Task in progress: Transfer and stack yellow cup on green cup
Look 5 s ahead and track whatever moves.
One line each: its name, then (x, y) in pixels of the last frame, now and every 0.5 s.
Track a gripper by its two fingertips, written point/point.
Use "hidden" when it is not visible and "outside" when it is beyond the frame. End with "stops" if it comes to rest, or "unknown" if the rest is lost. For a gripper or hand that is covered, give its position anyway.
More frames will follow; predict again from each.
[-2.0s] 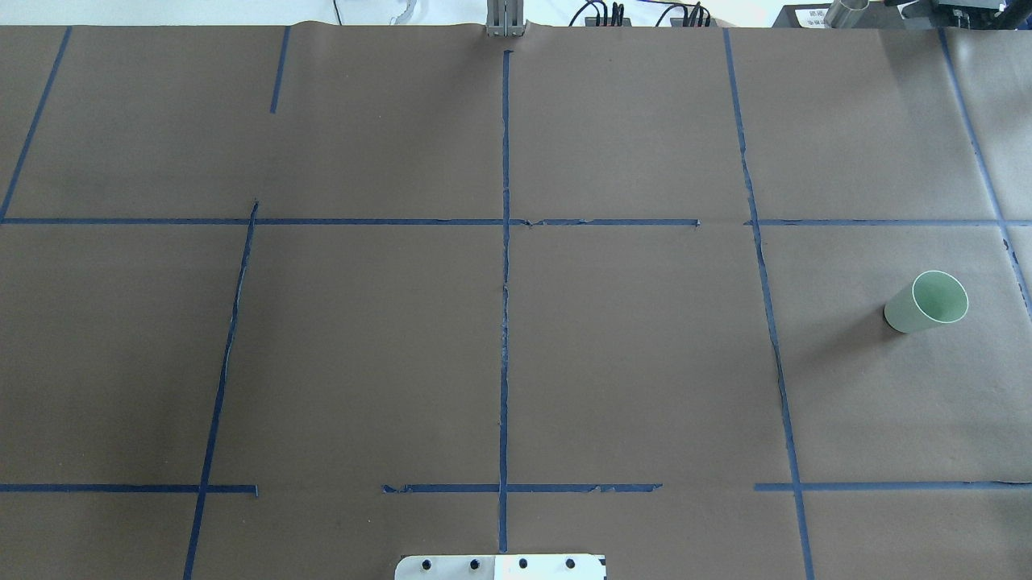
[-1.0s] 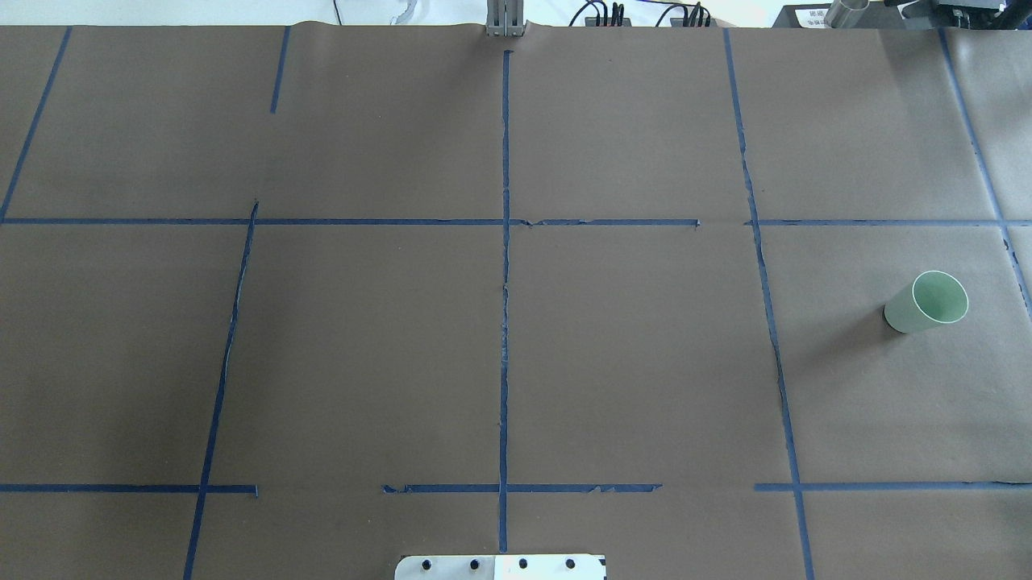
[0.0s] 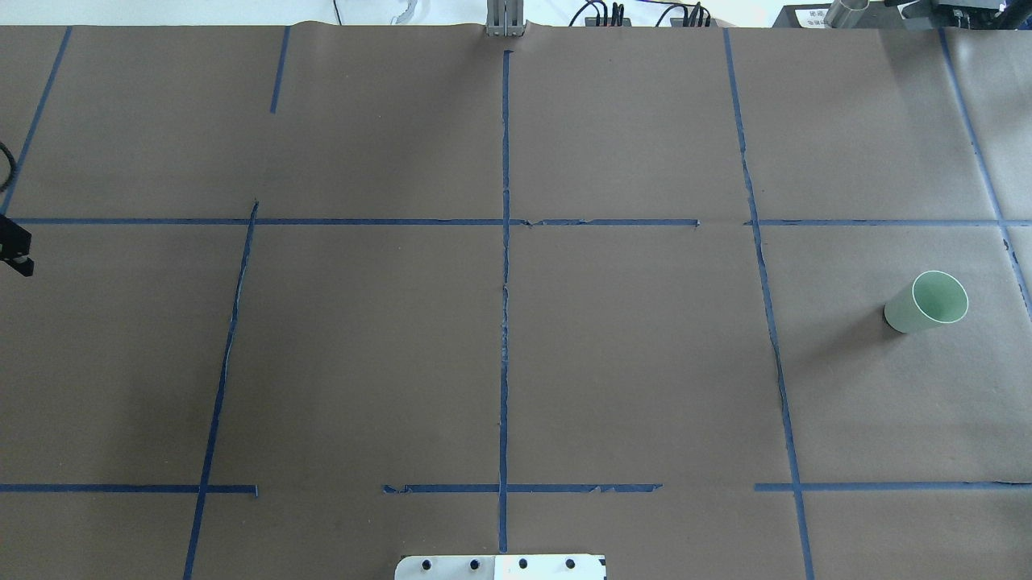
robot's left gripper: outside/(27, 272) (1, 321)/(75, 293) outside/(36, 340) outside outside outside outside outside outside outside outside

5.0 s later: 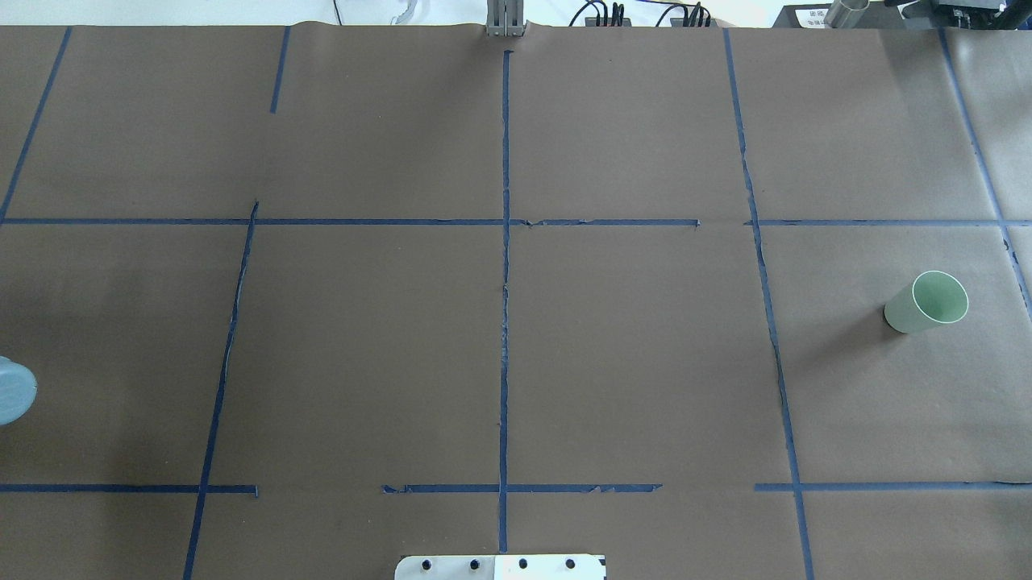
yellow cup: hidden hidden (114, 171) (242, 151) (395, 224) (474, 277) (483, 300) (492, 324) (505, 359) (511, 367) (515, 366)
robot's left gripper: outside outside/(10, 224) (106, 183)/(155, 170) (245, 159)/(294, 163) (386, 218)/(426, 242) (468, 266)/(496, 306) (489, 289)/(516, 331) (491, 311)/(517, 355) (504, 344)/(528, 389) (511, 351)/(535, 397) (516, 351)/(541, 397)
robot's right gripper: outside outside outside (990, 298)/outside (898, 277)/(949, 276) (744, 264)/(799, 275) (597, 305)/(659, 321) (552, 326)/(617, 341) (526, 325)/(592, 341) (516, 352)/(582, 366) (512, 369)/(576, 381)

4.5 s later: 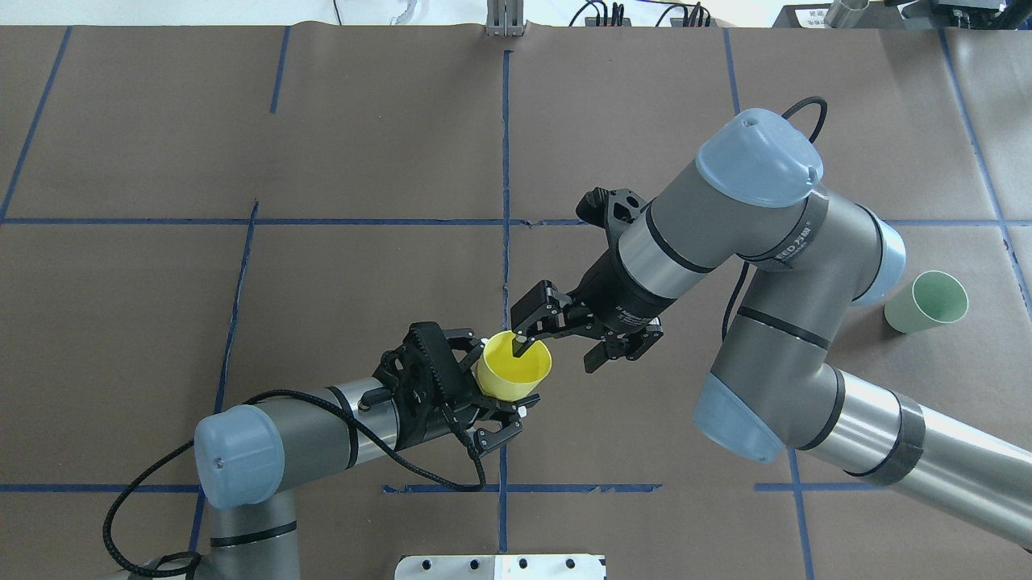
yellow cup: (511, 367) (515, 366) (520, 364) (524, 362) (540, 355) (588, 315) (711, 267) (863, 223) (925, 224) (940, 248) (956, 272)
robot's left gripper: (511, 351)/(535, 397) (516, 351)/(541, 397) (523, 349)/(549, 396) (516, 344)/(552, 406) (516, 344)/(553, 407) (516, 344)/(553, 407) (511, 335)/(550, 396) (502, 318)/(547, 370) (467, 288)/(518, 324) (448, 281)/(500, 315) (446, 281)/(498, 315)
robot's right gripper: (516, 352)/(582, 366) (512, 369)/(576, 381) (528, 378)/(550, 381) (538, 375)/(541, 375) (552, 368)/(554, 368) (595, 332)/(597, 333) (724, 265)/(727, 266) (891, 221)/(893, 221) (966, 245)/(969, 245) (976, 271)/(979, 272) (982, 286)/(984, 287)

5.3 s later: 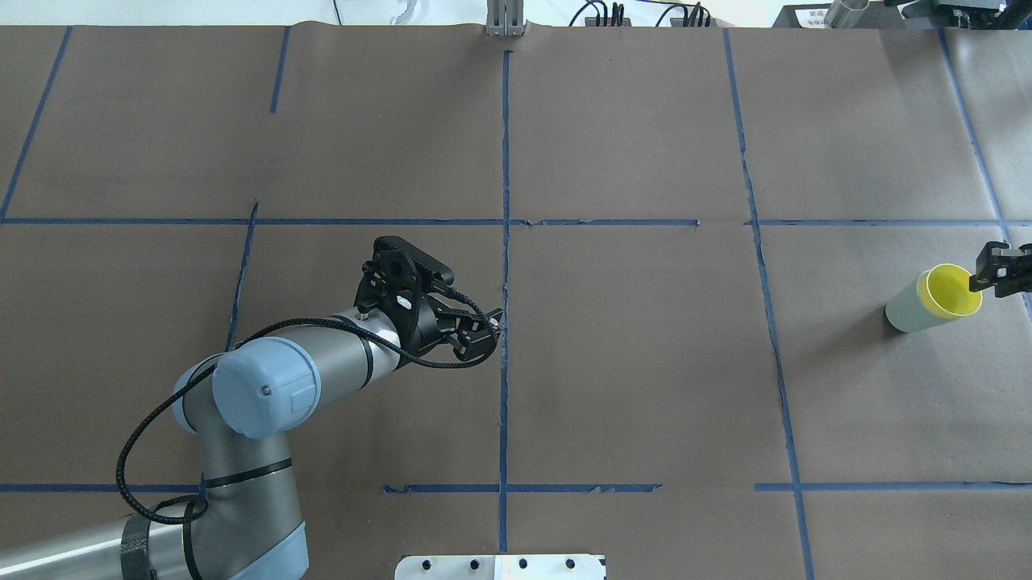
robot's left gripper: (446, 281)/(497, 314) (400, 265)/(451, 296) (265, 200)/(321, 223) (65, 135)/(126, 162) outside outside outside outside outside outside outside
robot's right gripper: (973, 287)/(988, 290) (964, 272)/(1023, 286) outside outside outside outside outside stops

